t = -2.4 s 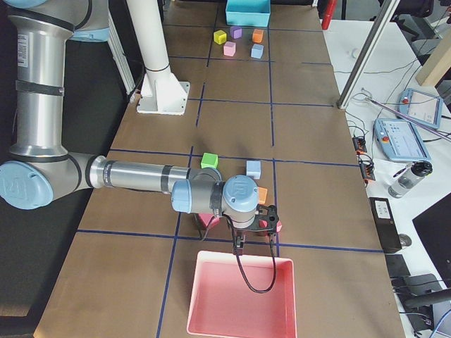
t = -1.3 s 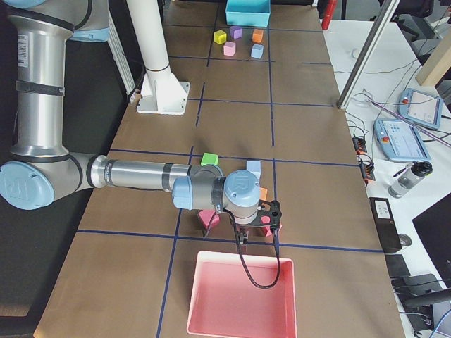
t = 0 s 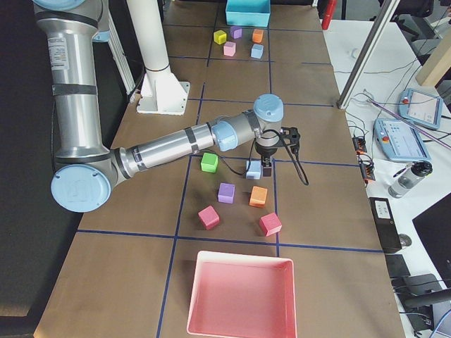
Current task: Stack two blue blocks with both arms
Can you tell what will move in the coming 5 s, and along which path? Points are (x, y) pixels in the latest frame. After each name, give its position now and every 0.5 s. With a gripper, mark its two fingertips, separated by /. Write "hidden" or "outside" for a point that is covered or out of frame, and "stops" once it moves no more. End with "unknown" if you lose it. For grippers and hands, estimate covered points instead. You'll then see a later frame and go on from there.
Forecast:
light blue block: (253, 170) (253, 170) (253, 170) (253, 170) (253, 170) (256, 156) (260, 140) (260, 120) (254, 96) (252, 96) (249, 96)
robot's right gripper: (265, 155)/(267, 176) (258, 148)/(259, 166) (254, 155)/(256, 171) (252, 158)/(255, 174) (251, 162)/(254, 178) (253, 164)/(255, 176) (259, 152)/(260, 161) (260, 115)/(261, 122) (253, 92)/(254, 98) (248, 92)/(248, 97) (248, 93)/(249, 99)

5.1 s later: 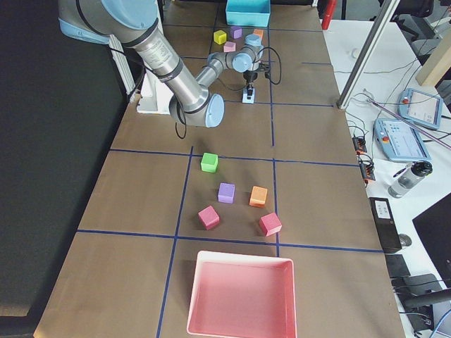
robot's left gripper: outside outside outside outside (255, 13)/(251, 19) (259, 28)/(254, 35) (259, 39)/(254, 46) (257, 44)/(253, 52) (257, 49)/(253, 56) (256, 50)/(252, 57) (255, 50)/(253, 54)
robot's right gripper: (248, 94)/(249, 99) (249, 91)/(250, 100) (254, 84)/(255, 94) (262, 78)/(262, 90) (268, 89)/(270, 102) (274, 99)/(277, 113) (279, 111)/(284, 126) (283, 121)/(289, 137) (287, 128)/(295, 145) (288, 130)/(296, 147) (288, 136)/(297, 154)

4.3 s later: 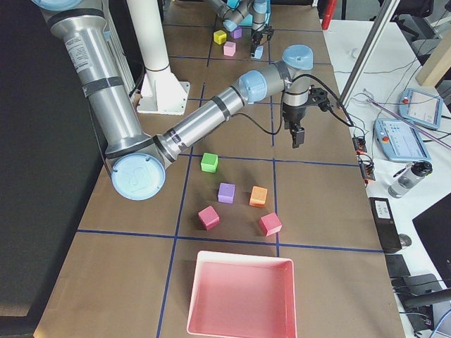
light blue block: (257, 51) (258, 47) (259, 44) (259, 53) (258, 62) (258, 70) (256, 77) (254, 82) (251, 84) stops
robot's left gripper: (256, 50)/(252, 57) (255, 51)/(252, 56) (257, 44)/(256, 48) (258, 46)/(258, 50) (256, 60)/(257, 65) (253, 70)/(255, 76) (252, 78)/(253, 84) (250, 81)/(251, 87) (247, 84)/(247, 90) stops
robot's right gripper: (288, 130)/(295, 147) (289, 132)/(297, 150) (284, 151)/(292, 170) (269, 186)/(274, 211) (256, 207)/(262, 233) (241, 223)/(244, 249) (241, 222)/(243, 249) (242, 221)/(244, 247) stops

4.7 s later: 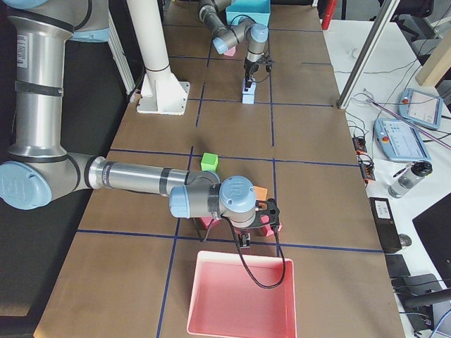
robot's left gripper: (245, 86)/(245, 92) (246, 86)/(246, 92) (246, 83)/(246, 93) (249, 72)/(249, 82) (252, 42)/(250, 50) (259, 11)/(254, 18) outside outside outside stops
robot's right gripper: (244, 220)/(246, 246) (244, 220)/(247, 246) (245, 220)/(247, 246) (244, 220)/(247, 247) (242, 222)/(245, 248) (240, 223)/(242, 250) (239, 225)/(241, 251) (238, 226)/(239, 252) (234, 229)/(234, 256) stops

